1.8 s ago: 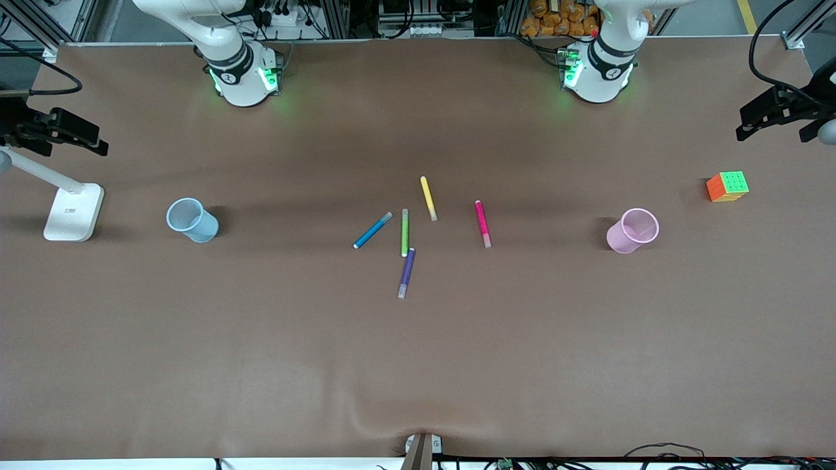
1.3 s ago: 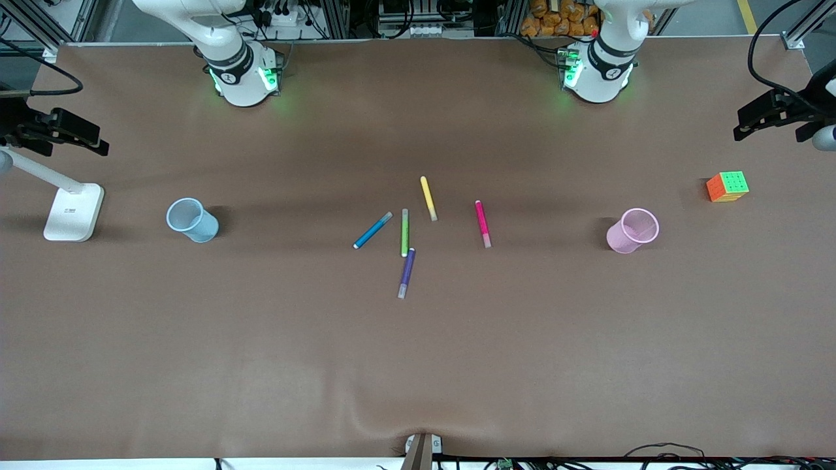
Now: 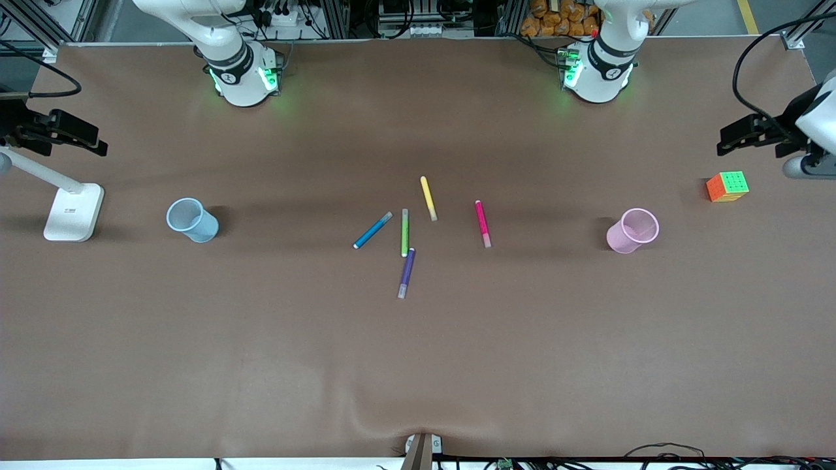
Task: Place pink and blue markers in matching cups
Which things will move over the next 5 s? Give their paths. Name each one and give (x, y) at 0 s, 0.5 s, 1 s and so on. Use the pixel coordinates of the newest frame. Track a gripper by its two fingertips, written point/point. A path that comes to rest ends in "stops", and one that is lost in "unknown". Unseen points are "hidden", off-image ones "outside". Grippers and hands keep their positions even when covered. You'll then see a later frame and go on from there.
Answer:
robot's left gripper: (722, 152)/(777, 153) (705, 157)/(760, 160) (697, 160)/(751, 164) (660, 179)/(711, 181) (606, 193)/(653, 194) (563, 199)/(605, 199) (513, 210)/(551, 206) (497, 218)/(533, 213) (494, 228)/(527, 222) (491, 230)/(523, 224) (488, 229)/(519, 224)
robot's right gripper: (53, 151)/(105, 151) (54, 150)/(105, 150) (59, 150)/(110, 149) (60, 150)/(111, 149) (58, 150)/(109, 149) (56, 150)/(108, 149) (56, 150)/(108, 149) (57, 149)/(108, 149) (79, 163)/(129, 162) (98, 182)/(149, 180) (133, 191)/(180, 192)

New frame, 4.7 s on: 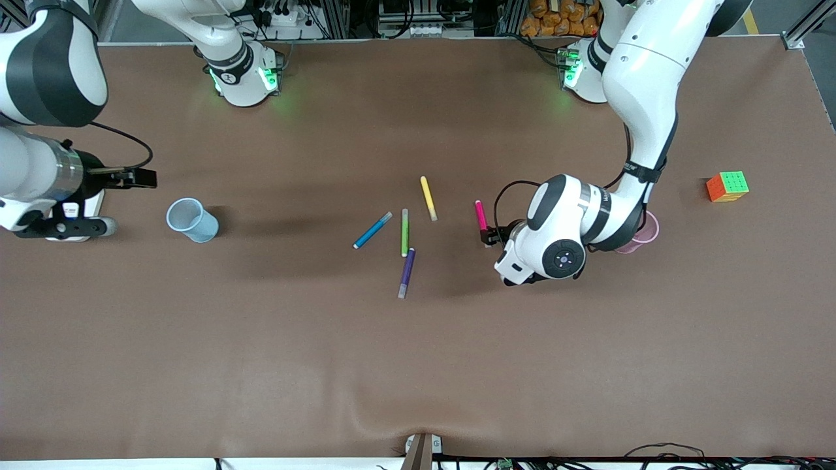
pink marker: (482, 223) (482, 223) (482, 223) (482, 223) (481, 224) (489, 228) (529, 232) (592, 226) (653, 213) stops
robot's left gripper: (489, 230)/(520, 224) (488, 230)/(519, 225) (483, 236)/(510, 230) (480, 238)/(497, 234) (478, 237)/(486, 235) (483, 243)/(489, 241) (531, 249)/(538, 246) (608, 243)/(617, 241) (660, 226)/(668, 224) (654, 215)/(662, 214) (659, 217)/(667, 216)
robot's right gripper: (103, 184)/(153, 182) (178, 190)/(222, 198) (268, 190)/(303, 208) (327, 194)/(353, 217) (357, 199)/(380, 221) (369, 207)/(385, 226) (379, 211)/(391, 226) (383, 213)/(391, 224) (386, 217)/(389, 221) (370, 210)/(374, 215) (311, 195)/(315, 199)

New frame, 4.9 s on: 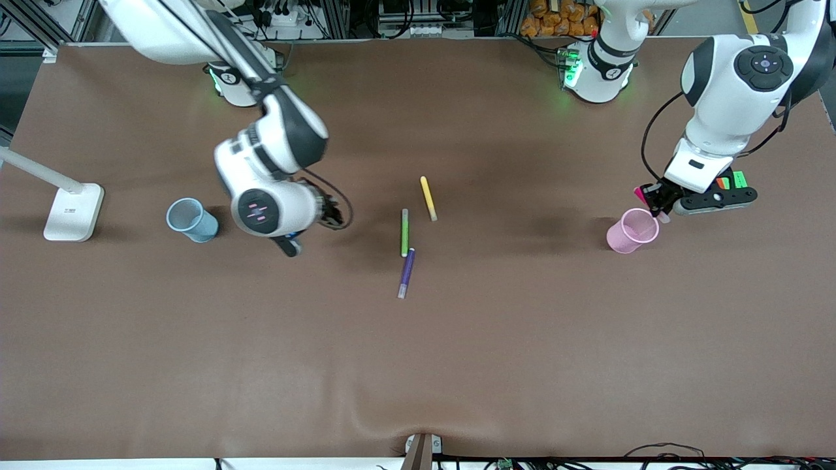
pink marker: (650, 205) (653, 215) (649, 226) (643, 234) stops
blue marker: hidden (229, 213) (201, 199) (190, 195) (191, 196) (188, 200) (189, 206) (192, 215) stops
robot's left gripper: (656, 215)/(664, 214) (658, 225)/(666, 224) (653, 237)/(660, 236) (651, 245)/(669, 242) (666, 233)/(711, 224) (705, 202)/(757, 194) (700, 189)/(756, 183) (702, 186)/(760, 181) (702, 167)/(761, 163) (695, 137)/(755, 134) (718, 135)/(776, 131)
robot's right gripper: (329, 199)/(334, 204) (247, 185)/(252, 189) (212, 175)/(217, 179) (191, 172)/(196, 176) (194, 175)/(199, 178) (192, 178)/(196, 182) (193, 182)/(199, 189) (173, 182)/(195, 201) (155, 189)/(189, 199) (106, 166)/(148, 171) (57, 144)/(106, 149)

